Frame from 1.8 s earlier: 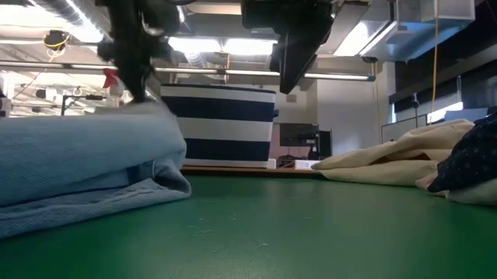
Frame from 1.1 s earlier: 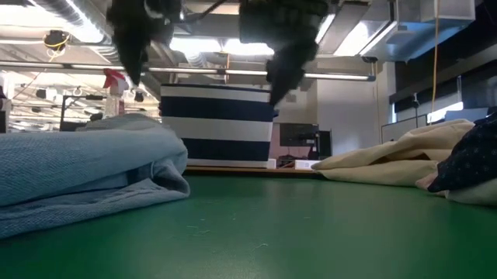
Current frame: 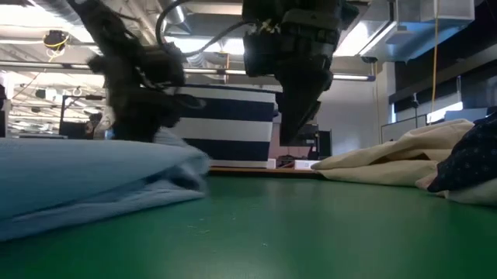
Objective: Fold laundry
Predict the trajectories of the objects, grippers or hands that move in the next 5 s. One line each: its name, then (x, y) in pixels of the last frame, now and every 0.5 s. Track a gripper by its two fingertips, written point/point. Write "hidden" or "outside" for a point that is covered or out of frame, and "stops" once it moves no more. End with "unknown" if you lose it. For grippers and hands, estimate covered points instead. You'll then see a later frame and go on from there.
light blue jeans: (93, 180) (103, 180) (108, 183) (107, 184) (107, 184) (107, 184) (107, 184) (107, 184) (107, 184) (108, 180) (110, 171)
left gripper: (134, 161)/(140, 159) (207, 158)/(212, 156) (250, 143)/(254, 141) (185, 79)/(191, 78) (98, 135)/(107, 134) (70, 176)/(81, 175) (75, 181)/(88, 179) (71, 181)/(84, 179) (54, 181)/(66, 179) (34, 182)/(47, 180) (19, 183)/(31, 181)
right gripper: (281, 145)/(286, 144) (292, 108)/(296, 107) (298, 85)/(302, 85) (298, 84)/(301, 84) (293, 81)/(297, 81) (290, 80)/(294, 80) (290, 80)/(294, 80) (292, 80)/(295, 80) (294, 100)/(297, 100) (291, 132)/(295, 133) (274, 180)/(279, 181)

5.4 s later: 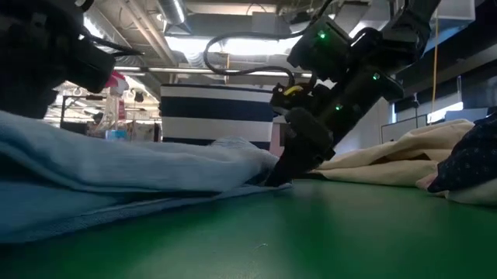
light blue jeans: (110, 174) (114, 180) (115, 181) (115, 181) (115, 181) (115, 181) (115, 181) (115, 182) (115, 183) (115, 183) (111, 174)

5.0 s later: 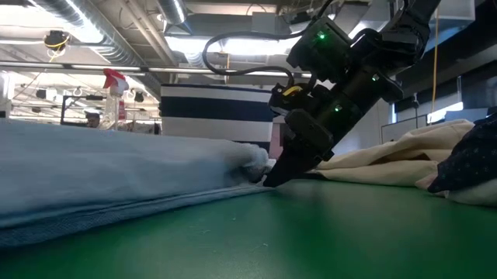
light blue jeans: (111, 174) (116, 185) stops
right gripper: (262, 185)/(268, 187) (262, 185)/(268, 187) (273, 183)/(267, 177) (220, 16)/(226, 19) outside outside outside outside outside outside outside

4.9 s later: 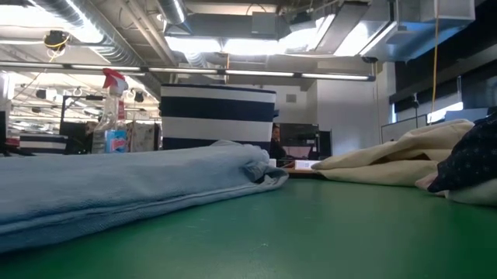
light blue jeans: (119, 188) (121, 187) (114, 160) (117, 164) (118, 165) (118, 166) (118, 166) (118, 166) (118, 164) (116, 159) (113, 136)

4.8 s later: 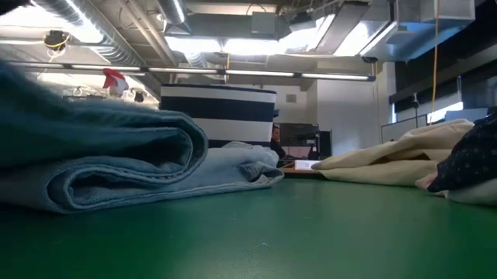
light blue jeans: (113, 151) (114, 112) (118, 109) (120, 107) (121, 108) (122, 115) (123, 122) (124, 126) (127, 124) (130, 124) (140, 136)

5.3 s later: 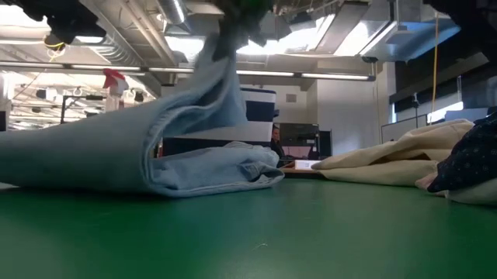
light blue jeans: (148, 146) (165, 153) (174, 158) (174, 159) (174, 159) (160, 168) (178, 178) (217, 178) stops
left gripper: (102, 36)/(106, 33) (107, 38)/(110, 32) (110, 39)/(108, 22) (110, 40)/(106, 24) (110, 83)/(97, 72) (82, 150)/(65, 146) (69, 131)/(71, 125) (130, 95)/(144, 86) (162, 138)/(170, 130) (167, 142)/(176, 136) (206, 88)/(214, 79)
right gripper: (214, 60)/(219, 59) (234, 101)/(239, 100) (251, 120)/(258, 118) (256, 106)/(261, 97) (199, 83)/(213, 80) (156, 133)/(190, 138) (216, 141)/(235, 140) (257, 103)/(265, 102) (248, 126)/(258, 128) (249, 138)/(261, 142) (224, 99)/(238, 107)

